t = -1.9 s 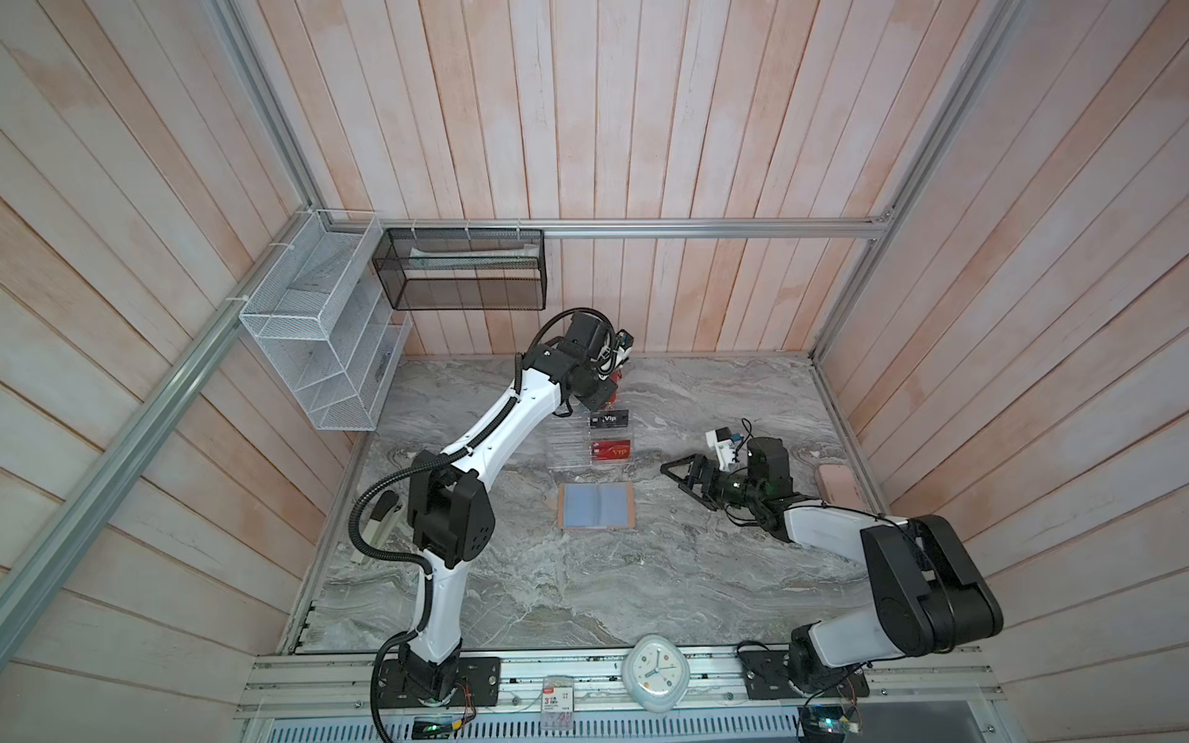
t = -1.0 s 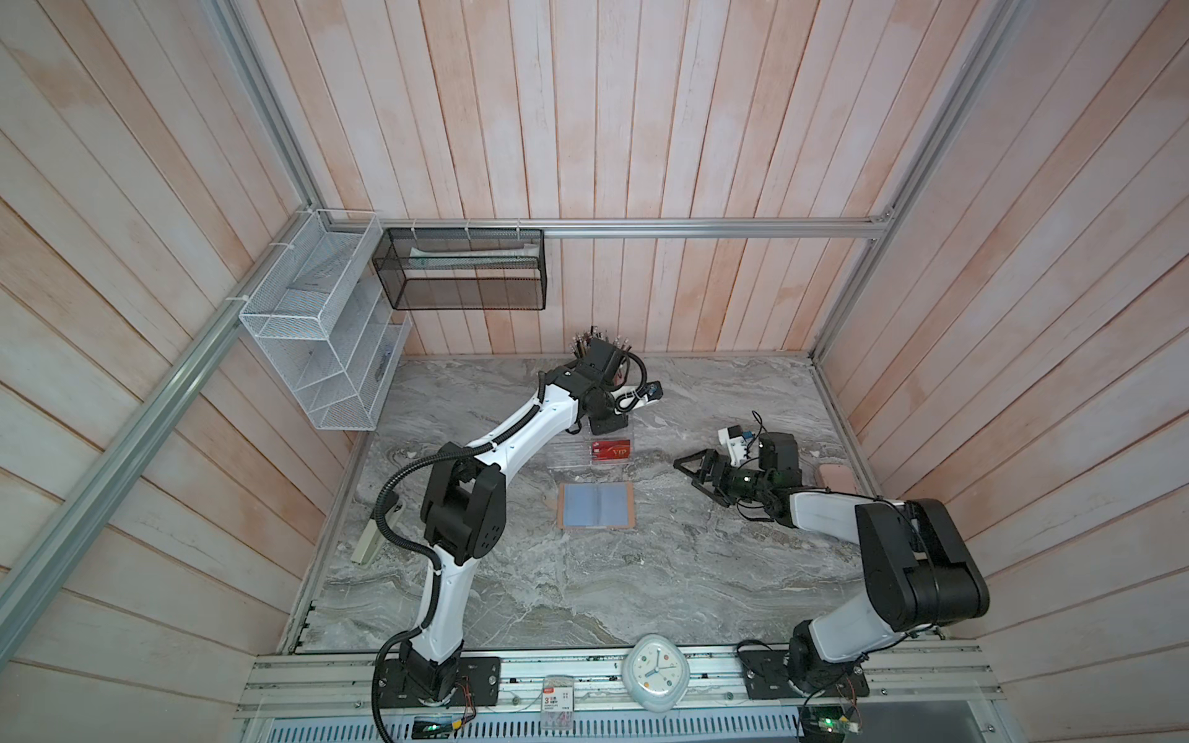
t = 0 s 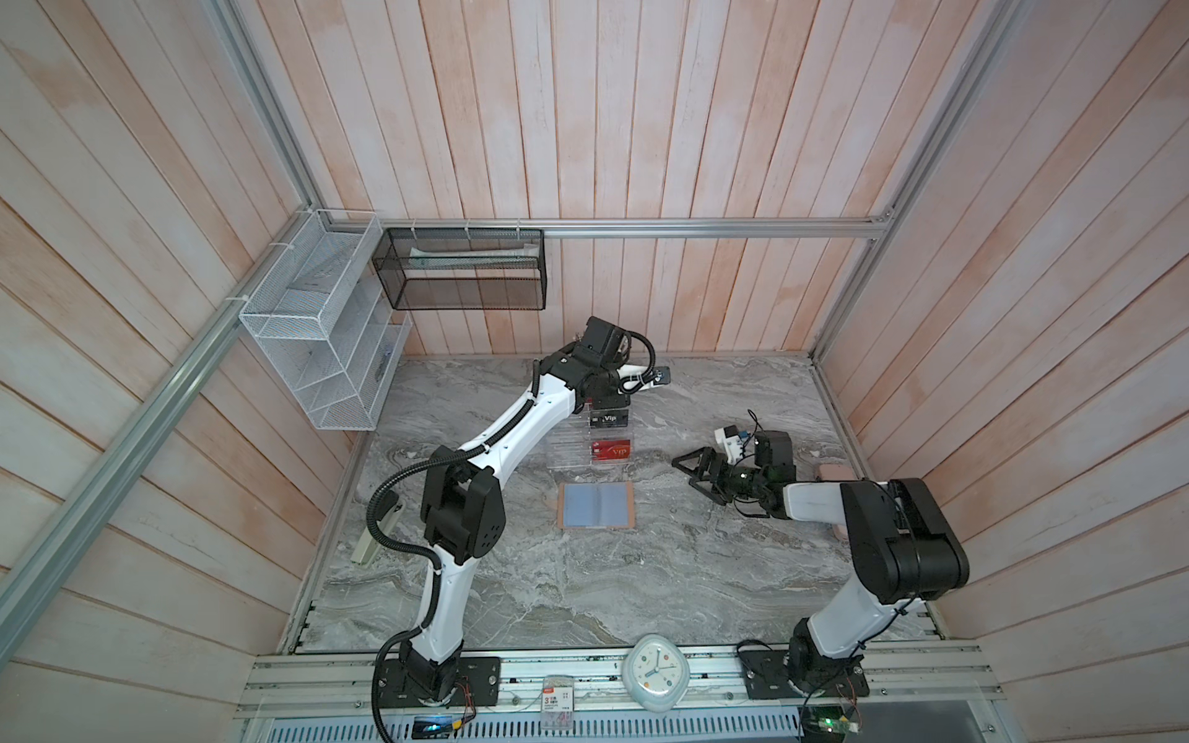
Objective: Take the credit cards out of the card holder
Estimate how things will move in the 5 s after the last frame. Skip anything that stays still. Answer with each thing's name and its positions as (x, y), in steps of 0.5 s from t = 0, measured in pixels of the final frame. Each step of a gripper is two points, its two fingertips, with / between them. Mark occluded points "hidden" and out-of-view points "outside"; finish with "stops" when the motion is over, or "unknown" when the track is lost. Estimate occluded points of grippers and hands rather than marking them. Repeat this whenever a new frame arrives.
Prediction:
robot's left gripper: (626, 383)/(626, 384) (624, 390)/(624, 392) (621, 398)/(621, 399) (618, 400)/(618, 401) (615, 398)/(615, 400) (617, 400)/(617, 401) (614, 403)/(615, 404) stops

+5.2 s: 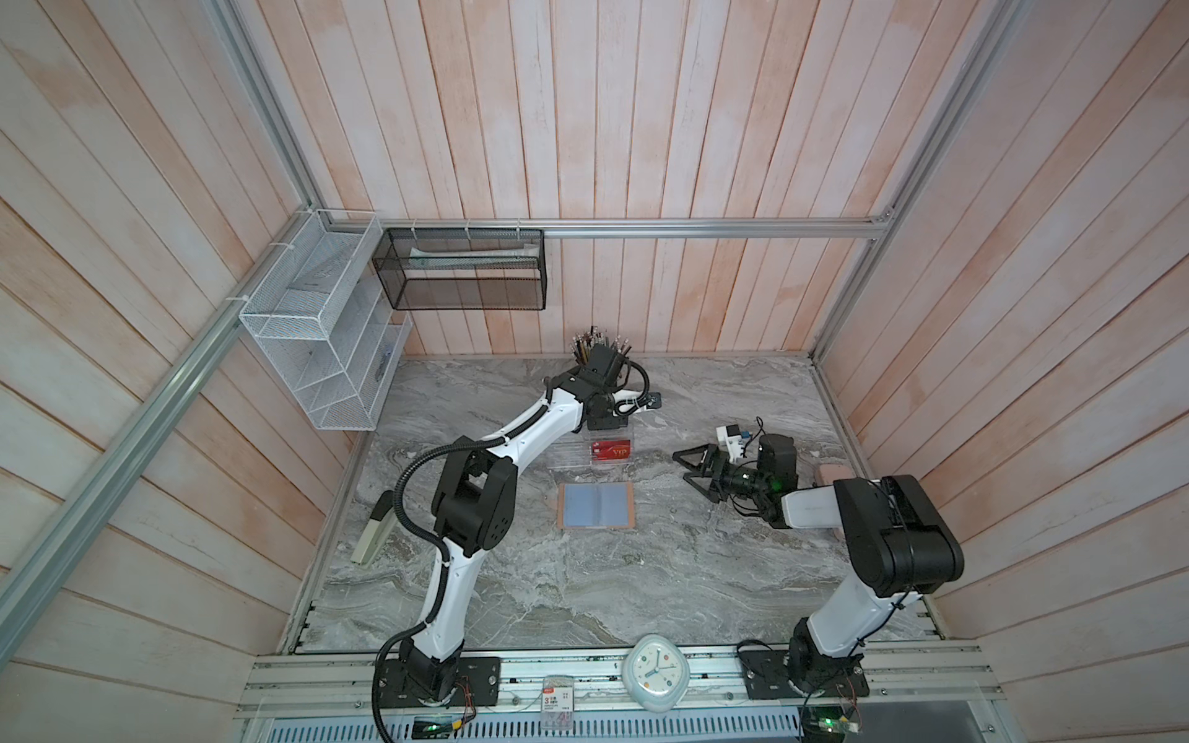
robot's left gripper: (615, 405)/(615, 412) (614, 384)/(618, 425) (611, 354)/(624, 398) (569, 337)/(607, 371) (544, 369)/(588, 382) stops
robot's right gripper: (674, 456)/(684, 476) (672, 458)/(681, 478) (674, 437)/(690, 453) (654, 405)/(684, 413) (620, 406)/(656, 404) (612, 411)/(650, 406) (609, 408)/(647, 404) (607, 404)/(644, 401) (608, 400)/(646, 399) stops

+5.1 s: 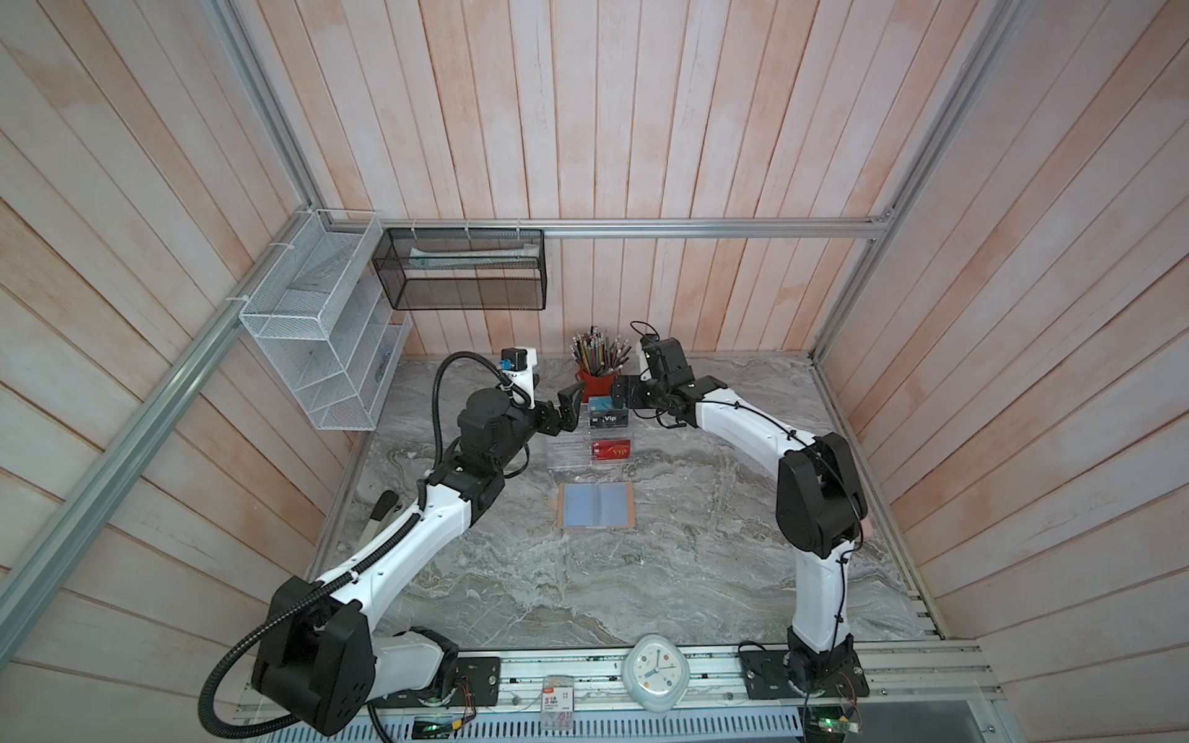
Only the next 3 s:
robot's left gripper: (539, 377)/(583, 384) (458, 377)/(506, 372) (405, 439)/(453, 423) (410, 455)/(455, 440) (416, 450)/(460, 438) (427, 455)/(471, 447) (432, 456)/(477, 451)
robot's right gripper: (610, 390)/(649, 389) (690, 380)/(734, 387) (783, 435)/(832, 452) (785, 446)/(834, 461) (787, 453)/(838, 467) (771, 451)/(821, 459) (764, 456)/(811, 463)

